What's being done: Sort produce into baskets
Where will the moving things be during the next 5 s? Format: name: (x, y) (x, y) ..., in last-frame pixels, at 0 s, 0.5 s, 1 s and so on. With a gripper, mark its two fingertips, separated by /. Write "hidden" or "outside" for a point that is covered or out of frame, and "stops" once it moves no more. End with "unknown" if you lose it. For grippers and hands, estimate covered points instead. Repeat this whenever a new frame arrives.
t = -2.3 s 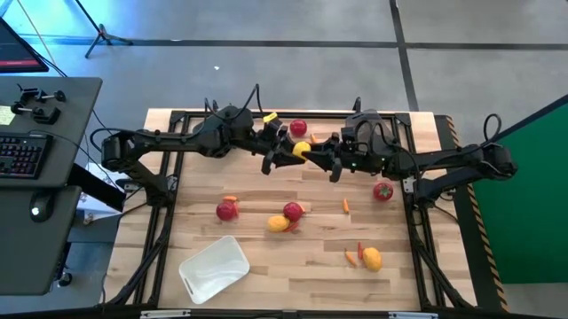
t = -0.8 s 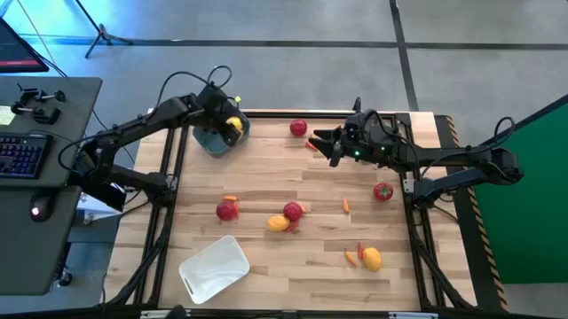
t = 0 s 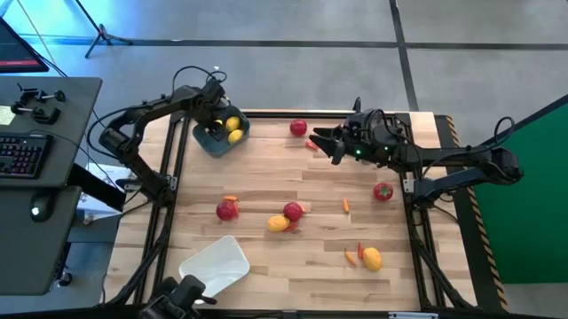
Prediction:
robot's left gripper: (211, 128)/(216, 133) (207, 126)/(215, 134) (212, 117)/(219, 121) (232, 133)/(236, 136) (254, 154)/(256, 158) (268, 174)/(269, 177) (267, 188)/(267, 190) (267, 188)/(267, 190) (267, 190)/(267, 192) (266, 193)/(266, 196) (266, 194)/(266, 196)
robot's right gripper: (310, 136)/(314, 130) (309, 139)/(314, 132) (308, 154)/(312, 146) (315, 181)/(317, 171) (323, 206)/(326, 196) (352, 236)/(360, 229) (369, 251)/(383, 246) (359, 257)/(374, 248) (362, 264)/(375, 253) (366, 267)/(380, 257) (364, 266)/(376, 260)

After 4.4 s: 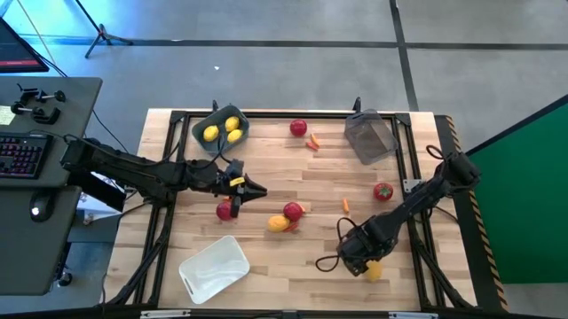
orange-yellow mango: (373, 269) (372, 270) (372, 271) (372, 272) (373, 273) (374, 275) (355, 262) (318, 199) (279, 158) (243, 142) (214, 132)
robot's left gripper: (267, 192)/(266, 194) (266, 194)/(266, 196) (266, 194)/(266, 196) (265, 194)/(265, 196) (265, 193)/(265, 195) (265, 194)/(265, 196) (253, 182)/(253, 182) (240, 160)/(240, 161) (226, 142)/(226, 142) (210, 138)/(210, 138) (208, 138)/(208, 138)
robot's right gripper: (364, 269)/(379, 258) (364, 267)/(377, 260) (356, 260)/(360, 258) (350, 265)/(362, 262) (370, 273)/(384, 269) (366, 275)/(378, 269) (351, 269)/(358, 263) (316, 201)/(320, 195) (274, 152)/(276, 148) (237, 140)/(242, 136) (212, 130)/(218, 128)

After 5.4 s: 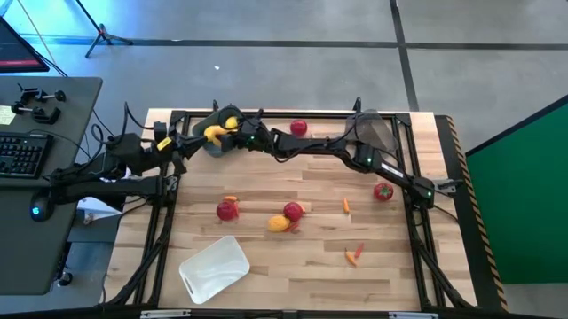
orange-yellow mango: (278, 223) (278, 223) (278, 223) (278, 223) (278, 223) (278, 223) (278, 223) (278, 223) (279, 223) (265, 216) (230, 167)
robot's left gripper: (208, 138)/(208, 138) (208, 139)/(208, 139) (208, 139)/(208, 139) (208, 139)/(208, 139) (211, 149)/(211, 149) (213, 160)/(213, 160) (214, 163)/(214, 163) (218, 166)/(218, 166) (220, 165)/(220, 165) (217, 158)/(217, 158) (210, 139)/(210, 139)
robot's right gripper: (218, 134)/(224, 133) (221, 134)/(227, 133) (220, 138)/(228, 139) (214, 137)/(224, 136) (234, 147)/(234, 147) (247, 174)/(247, 174) (267, 216)/(267, 215) (279, 230)/(279, 214) (283, 230)/(282, 214) (269, 219)/(270, 211) (232, 175)/(235, 168)

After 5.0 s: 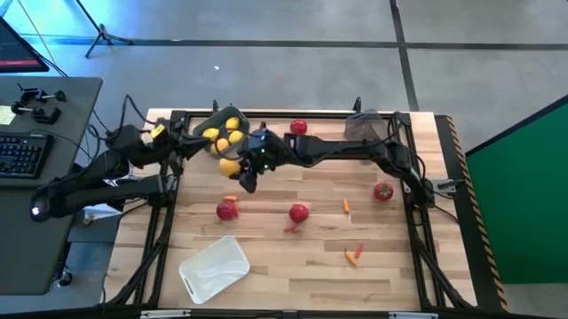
orange-yellow mango: (230, 167) (217, 133) (218, 128) (218, 129) (217, 130) (215, 129) (214, 128) (216, 130) (222, 133) stops
robot's left gripper: (210, 139)/(210, 139) (202, 129)/(203, 136) (218, 122)/(222, 132) (226, 126)/(229, 136) (220, 119)/(222, 126) (218, 117)/(222, 122) (215, 123)/(223, 125) (216, 124)/(224, 125) (217, 119)/(228, 120) (222, 117)/(227, 118) (222, 125)/(222, 126)
robot's right gripper: (232, 175)/(235, 168) (221, 142)/(222, 136) (222, 138)/(222, 132) (221, 144)/(221, 137) (226, 154)/(229, 144) (256, 165)/(260, 156) (263, 159)/(263, 158) (261, 160)/(261, 160) (262, 158)/(262, 158) (263, 154)/(263, 154) (288, 173)/(288, 173)

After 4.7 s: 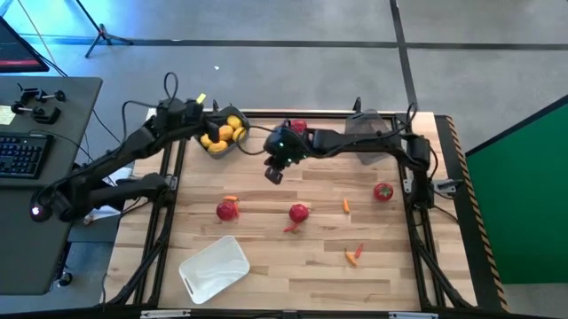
red tomato: (298, 213) (298, 213) (298, 213) (298, 213) (301, 212) (317, 184) (347, 130) (344, 126) (314, 152) (261, 209) (227, 238)
robot's left gripper: (224, 118)/(226, 119) (223, 132)/(223, 132) (228, 144)/(228, 144) (228, 145)/(228, 145) (228, 146)/(228, 146) (228, 145)/(228, 145) (227, 142)/(227, 142) (226, 141)/(226, 141) (228, 143)/(228, 143) stops
robot's right gripper: (266, 164)/(266, 164) (299, 186)/(299, 186) (303, 219)/(304, 211) (301, 222)/(296, 205) (305, 222)/(299, 206) (306, 197)/(308, 186) (349, 122)/(358, 118) (352, 122)/(361, 121) (309, 153)/(316, 149) (252, 212)/(260, 205) (222, 242)/(229, 233)

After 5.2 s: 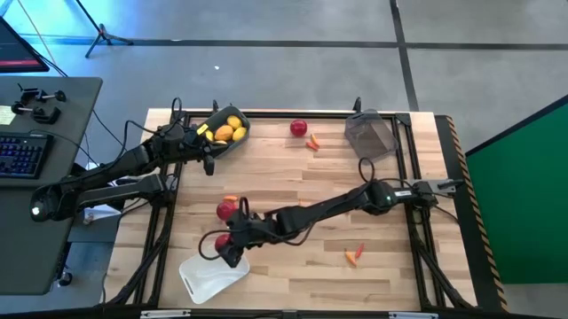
robot's right gripper: (222, 245)/(229, 237) (225, 248)/(232, 240) (224, 249)/(232, 237) (225, 250)/(230, 236) (229, 257)/(230, 241) (227, 256)/(229, 240) (228, 236)/(230, 229) (234, 210)/(234, 210) (235, 186)/(235, 186) (258, 175)/(258, 175) (320, 180)/(320, 180)

